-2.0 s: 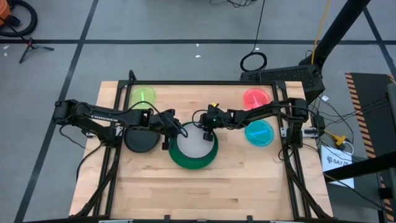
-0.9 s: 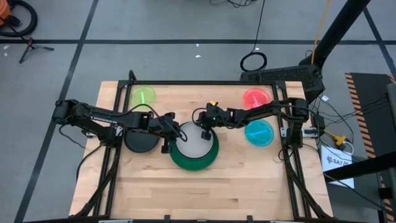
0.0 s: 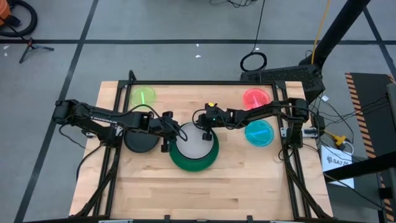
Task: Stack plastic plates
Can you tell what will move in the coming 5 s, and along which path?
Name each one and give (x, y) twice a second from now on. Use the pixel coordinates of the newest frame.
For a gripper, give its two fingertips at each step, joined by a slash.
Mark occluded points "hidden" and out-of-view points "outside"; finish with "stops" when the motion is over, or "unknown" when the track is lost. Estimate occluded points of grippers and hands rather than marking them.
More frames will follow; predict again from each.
white plastic plate: (195, 141) (195, 141) (194, 141) (200, 131) (207, 120) (211, 108) stops
robot's left gripper: (180, 134)/(180, 134) (180, 134)/(180, 134) (180, 134)/(180, 134) (181, 133)/(181, 133) (180, 123)/(180, 123) (177, 121)/(177, 121) (173, 124)/(173, 125) (163, 130)/(163, 131) (154, 140)/(155, 141) (151, 145)/(152, 150) (151, 146)/(152, 149)
robot's right gripper: (195, 124)/(195, 122) (195, 122)/(195, 121) (194, 121)/(194, 121) (197, 117)/(197, 117) (214, 99)/(214, 99) (219, 89)/(219, 89) (219, 93)/(219, 93) (219, 98)/(221, 96) (218, 96)/(221, 93) (215, 96)/(218, 92) (212, 99)/(215, 95)

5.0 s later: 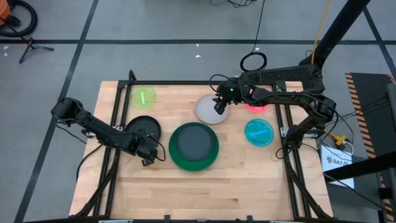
white plastic plate: (212, 109) (212, 109) (212, 109) (212, 109) (212, 109) (212, 109) (212, 109) (211, 109) (211, 109) (205, 103) (197, 99)
black plastic plate: (144, 131) (149, 123) (173, 122) (193, 131) (196, 139) (193, 141) stops
robot's left gripper: (151, 146)/(152, 149) (151, 143)/(151, 143) (175, 140)/(175, 141) (191, 148)/(191, 148) (191, 151)/(191, 152) (189, 157)/(188, 159) (188, 155)/(187, 162) (186, 141)/(183, 151) (181, 129)/(179, 139) stops
robot's right gripper: (212, 99)/(215, 95) (211, 102)/(213, 98) (211, 103)/(213, 99) (212, 104)/(214, 100) (212, 104)/(214, 100) (212, 104)/(214, 100) (212, 104)/(214, 100) (218, 109)/(222, 105) (226, 103)/(230, 101) (225, 103)/(229, 101) (219, 96)/(222, 94)

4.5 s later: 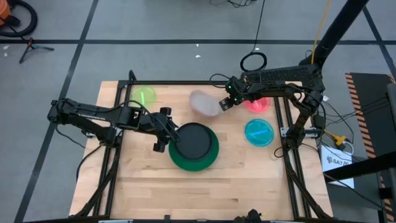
white plastic plate: (205, 103) (197, 99) (193, 98) (192, 99) (192, 99) (193, 100) (199, 97) (203, 92) (194, 120) (192, 136) (192, 141)
robot's left gripper: (179, 127)/(177, 137) (178, 127)/(177, 137) (179, 127)/(178, 138) (179, 131)/(177, 140) (178, 128)/(177, 138) (176, 127)/(175, 137) (176, 127)/(175, 137) (173, 128)/(172, 137) (165, 123)/(165, 133) stops
robot's right gripper: (225, 103)/(229, 101) (219, 96)/(222, 94) (206, 90)/(209, 87) (207, 111)/(206, 106) (204, 109)/(204, 104) (205, 112)/(204, 108) (205, 111)/(205, 110) (207, 106)/(207, 105) (201, 135)/(201, 135) (197, 153)/(196, 152) (207, 154)/(206, 148)

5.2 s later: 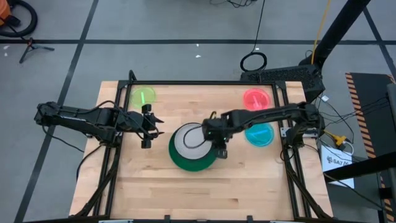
translucent blue plate: (259, 133) (259, 133) (259, 133) (259, 133) (258, 131) (258, 130) (237, 120) (208, 125) (195, 134) (191, 140) (191, 141)
robot's right gripper: (214, 149)/(214, 142) (234, 140)/(238, 135) (248, 140)/(252, 136) (246, 140)/(249, 137) (246, 139)/(247, 138) (246, 138)/(246, 138) (233, 130)/(233, 130) (212, 135)/(212, 135) (204, 147)/(204, 147) (205, 150)/(204, 146) (215, 139)/(214, 134)

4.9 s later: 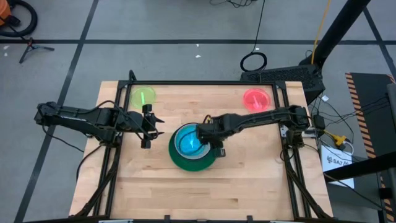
translucent pink plate: (256, 100) (256, 100) (256, 100) (256, 100) (257, 100) (255, 99) (239, 99) (222, 111) (205, 127) (192, 139) (192, 139)
robot's left gripper: (165, 122)/(164, 132) (164, 122)/(164, 132) (164, 122)/(164, 132) (164, 122)/(164, 132) (164, 122)/(164, 132) (164, 122)/(164, 132) (165, 122)/(164, 132) (165, 122)/(165, 132) (166, 122)/(166, 132) (166, 120)/(166, 130) (154, 102)/(160, 108)
robot's right gripper: (212, 144)/(212, 138) (221, 112)/(222, 108) (244, 101)/(247, 99) (241, 100)/(244, 98) (243, 105)/(246, 102) (242, 105)/(243, 105) (231, 106)/(231, 106) (210, 134)/(210, 134) (204, 150)/(204, 149) (205, 151)/(204, 147) (219, 142)/(218, 137)

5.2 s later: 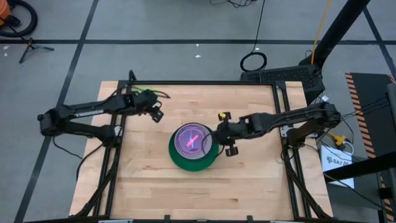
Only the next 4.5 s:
translucent lime green plate: (143, 97) (143, 97) (142, 97) (142, 97) (141, 97) (143, 97) (159, 109) (179, 124) (189, 134) (189, 141)
robot's left gripper: (153, 102)/(160, 108) (148, 103)/(154, 107) (152, 101)/(157, 106) (153, 101)/(156, 104) (154, 101)/(155, 102) (154, 102)/(154, 102) (159, 101)/(159, 101) (175, 127)/(175, 127) (185, 149)/(185, 149) (185, 151)/(184, 152)
robot's right gripper: (218, 138)/(217, 133) (216, 129)/(216, 124) (216, 128)/(216, 123) (216, 128)/(216, 123) (216, 128)/(216, 123) (217, 129)/(216, 123) (218, 129)/(217, 124) (219, 134)/(218, 129) (220, 138)/(219, 133) (220, 140)/(220, 135)

